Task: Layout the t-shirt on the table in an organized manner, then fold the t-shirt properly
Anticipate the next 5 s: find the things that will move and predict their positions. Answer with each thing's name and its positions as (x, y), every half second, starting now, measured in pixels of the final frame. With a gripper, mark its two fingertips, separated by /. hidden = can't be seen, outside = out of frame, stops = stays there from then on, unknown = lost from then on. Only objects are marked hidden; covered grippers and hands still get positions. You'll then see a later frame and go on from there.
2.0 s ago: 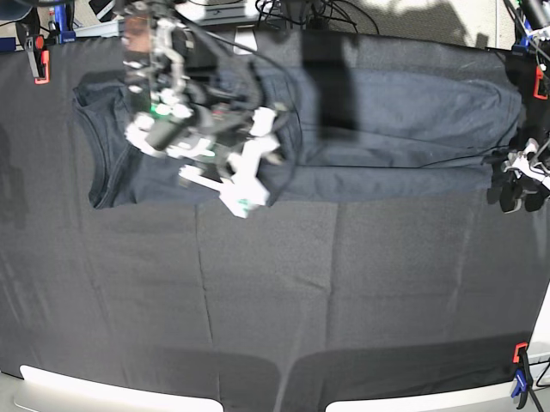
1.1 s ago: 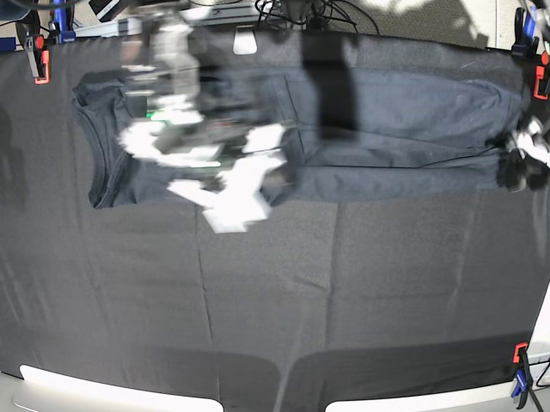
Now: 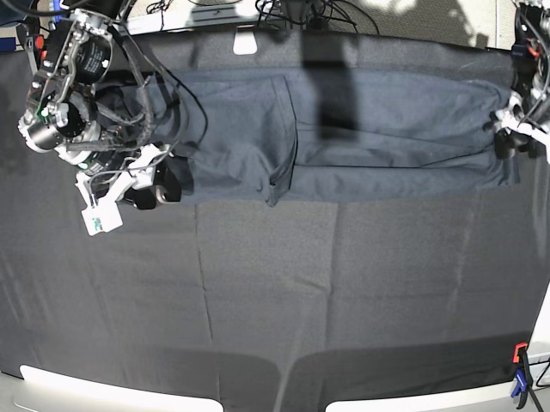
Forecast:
dark navy t-shirt: (297, 135) (299, 136) (301, 136) (302, 137) (269, 139) stops
robot's left gripper: (501, 150)/(483, 152) (485, 161)/(484, 161) (523, 160)/(522, 160) (446, 176)/(445, 176) (332, 170)/(330, 170) (332, 178)/(308, 171) (389, 208)/(359, 194) (338, 119)/(315, 103) (300, 149)/(279, 128) (340, 184)/(312, 169) (293, 202)/(267, 188)
robot's right gripper: (175, 202)/(154, 209) (175, 202)/(154, 209) (111, 201)/(90, 207) (84, 207)/(63, 212) (84, 207)/(63, 212) (85, 208)/(65, 212) (86, 208)/(66, 212) stops

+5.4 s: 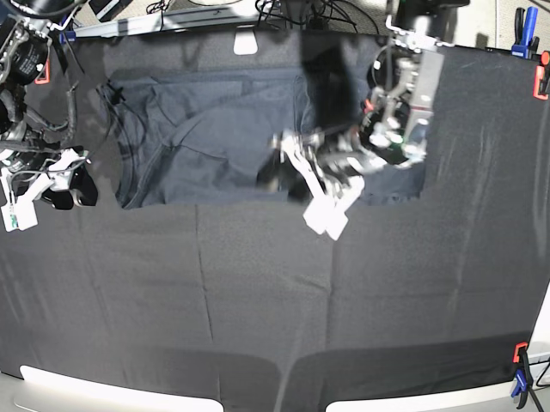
dark navy t-shirt: (269, 138) (269, 138) (269, 138) (269, 138) (273, 138) (278, 138) (269, 140) (281, 143) (315, 145) (335, 143) (341, 142)
robot's left gripper: (278, 203)/(253, 189) (383, 227)/(355, 215) (454, 208)/(427, 202) (454, 208)/(427, 202) (454, 208)/(427, 202) (455, 207)/(428, 201) (455, 207)/(428, 201) (455, 207)/(427, 201) (461, 199)/(433, 192) (479, 204)/(452, 194) (478, 204)/(451, 195)
robot's right gripper: (90, 206)/(70, 211) (89, 174)/(64, 182) (104, 144)/(86, 145) (136, 147)/(121, 147) (164, 162)/(151, 161) (164, 169)/(160, 169) (138, 174)/(137, 174) (193, 199)/(192, 199) (350, 193)/(349, 194) (407, 181)/(406, 182) (472, 153)/(453, 178)

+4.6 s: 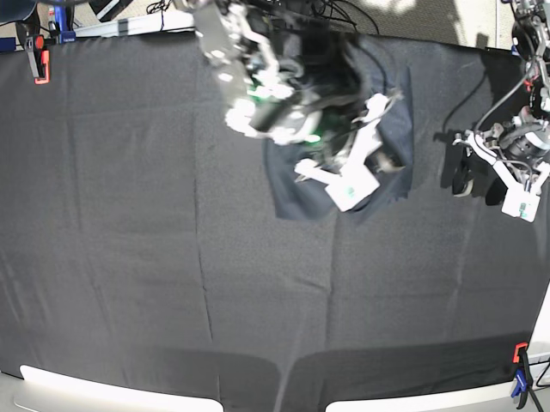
dark navy t-shirt: (339, 142) (342, 142) (342, 142) (342, 142) (343, 142) (344, 142) (344, 142) (344, 142) (344, 142) (348, 140) (360, 138)
robot's left gripper: (479, 204)/(452, 194) (478, 204)/(450, 194) (479, 209)/(452, 201) (454, 189)/(429, 179) (406, 179)/(379, 170) (467, 194)/(438, 189) (440, 162)/(418, 154) (428, 159)/(409, 149) (424, 149)/(405, 138) (443, 107)/(442, 106) (471, 100)/(455, 93)
robot's right gripper: (414, 178)/(413, 179) (474, 149)/(456, 174) (494, 164)/(475, 204) (262, 224)/(231, 240) (110, 194)/(82, 198) (110, 188)/(83, 193) (115, 191)/(88, 196) (115, 191)/(88, 196) (115, 191)/(88, 196) (115, 191)/(88, 196) (120, 193)/(93, 200)

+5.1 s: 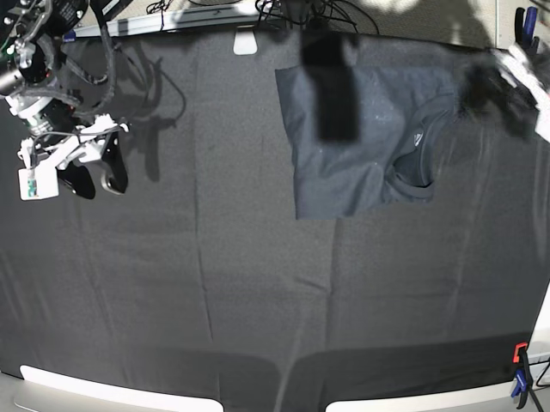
dark navy t-shirt: (363, 137) (363, 137) (363, 138) (373, 143) (387, 149) (386, 147) (386, 147) (386, 147) (386, 147) (386, 147) (386, 152)
robot's left gripper: (486, 119)/(471, 112) (459, 193)/(441, 186) (435, 195)/(419, 192) (451, 216)/(450, 216) (483, 213)/(466, 210) (461, 188)/(461, 187) (431, 137)/(431, 137) (401, 90)/(401, 90) (423, 85)/(423, 85) (403, 81)/(403, 81) (434, 155)/(434, 155)
robot's right gripper: (120, 193)/(93, 200) (123, 191)/(97, 198) (125, 184)/(98, 191) (125, 184)/(98, 191) (125, 184)/(98, 191) (161, 209)/(156, 211) (270, 254)/(270, 254) (309, 269)/(308, 269) (314, 258)/(314, 259) (314, 257)/(314, 257) (307, 222)/(307, 223)

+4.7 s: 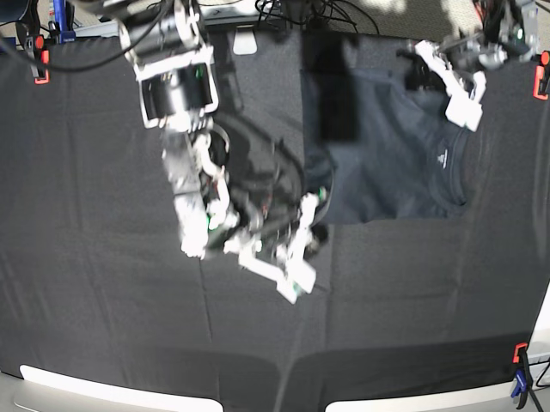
dark navy t-shirt: (385, 148) (387, 156) stops
robot's left gripper: (410, 108)/(410, 108) (436, 176)/(436, 176) (468, 165)/(468, 165) (425, 125)/(425, 125) (425, 167)/(425, 167) (460, 195)/(460, 195) (482, 147)/(482, 147) (496, 50)/(496, 50) outside outside outside/(397, 2)
robot's right gripper: (317, 236)/(317, 236) (313, 200)/(312, 200) (302, 232)/(301, 232) (304, 214)/(304, 214) (333, 155)/(333, 156) (327, 144)/(327, 144) (235, 155)/(235, 156) (193, 40)/(192, 41) outside outside (201, 3)/(191, 5)

